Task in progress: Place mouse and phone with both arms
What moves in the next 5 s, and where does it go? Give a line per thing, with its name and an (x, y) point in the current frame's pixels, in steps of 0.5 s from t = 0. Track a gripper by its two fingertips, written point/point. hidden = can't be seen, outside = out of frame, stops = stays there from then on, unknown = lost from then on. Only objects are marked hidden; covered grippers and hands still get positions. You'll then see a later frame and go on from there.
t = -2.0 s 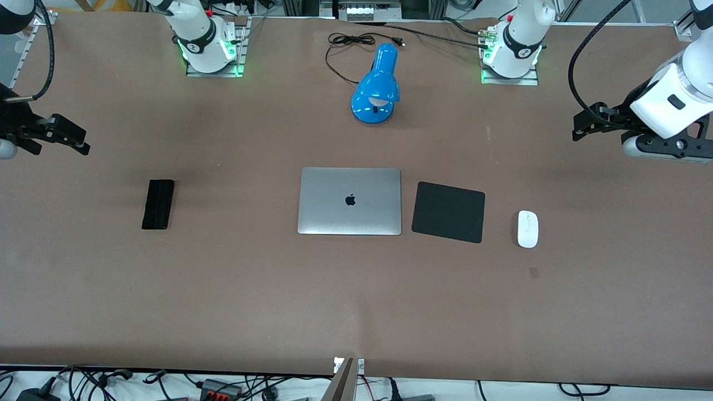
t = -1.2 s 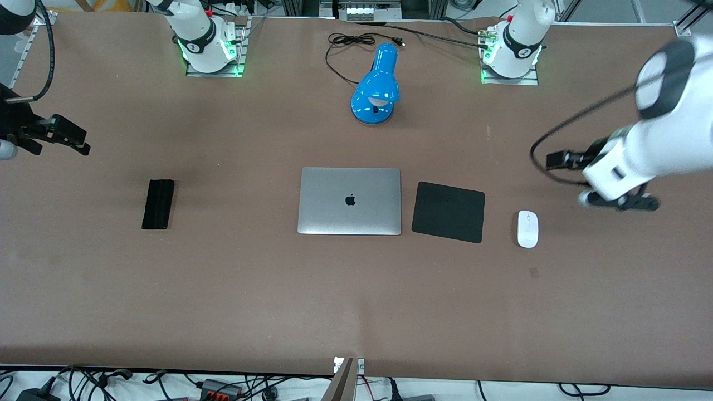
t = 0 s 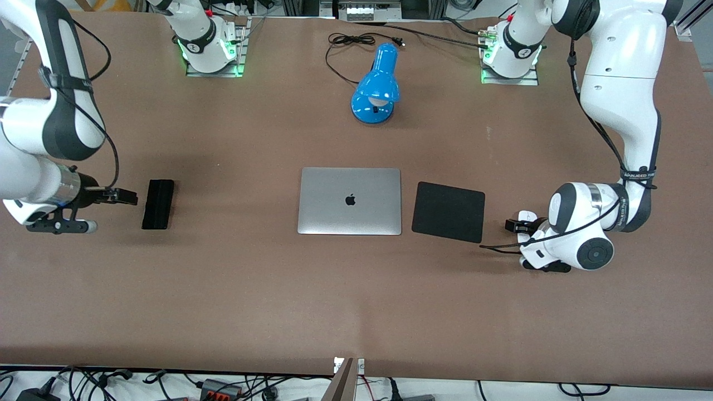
white computer mouse: (528, 228) (528, 228) (510, 219) (487, 211) (454, 205) stops
black smartphone: (158, 204) (158, 204) (158, 204) (158, 204) (158, 204) (159, 204) (160, 203) (173, 203) (221, 203) (252, 205) (264, 202)
robot's left gripper: (510, 222)/(539, 224) (509, 226)/(536, 228) (512, 226)/(531, 229) (470, 205)/(488, 211) (444, 202)/(461, 208) (447, 203)/(470, 211) (505, 199)/(538, 209) (549, 151)/(590, 158) (552, 128)/(596, 131) (557, 140)/(599, 143) (559, 136)/(601, 139)
robot's right gripper: (100, 199)/(134, 201) (121, 206)/(151, 208) (139, 206)/(166, 208) (142, 201)/(169, 204) (143, 198)/(169, 203) (145, 196)/(170, 201) (148, 195)/(170, 199) (160, 197)/(184, 199) (211, 199)/(235, 198) (246, 198)/(269, 199) (257, 195)/(280, 195)

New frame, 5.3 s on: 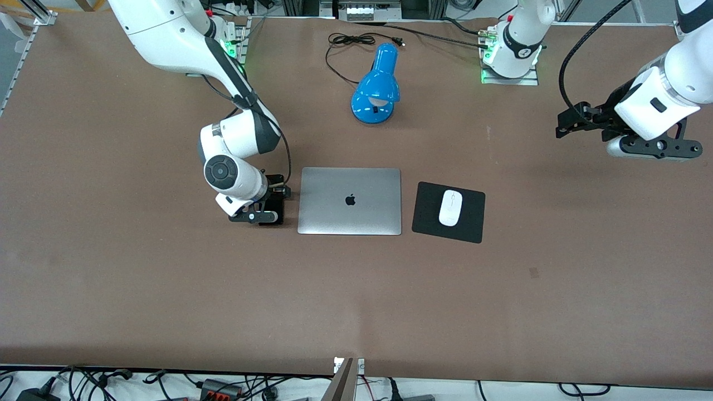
robot's right gripper: (259, 195)/(282, 195) (262, 195)/(286, 195) (239, 198)/(271, 198) (154, 202)/(194, 203) (75, 195)/(115, 202) (17, 189)/(61, 192) (35, 173)/(80, 175) (43, 162)/(86, 163) stops

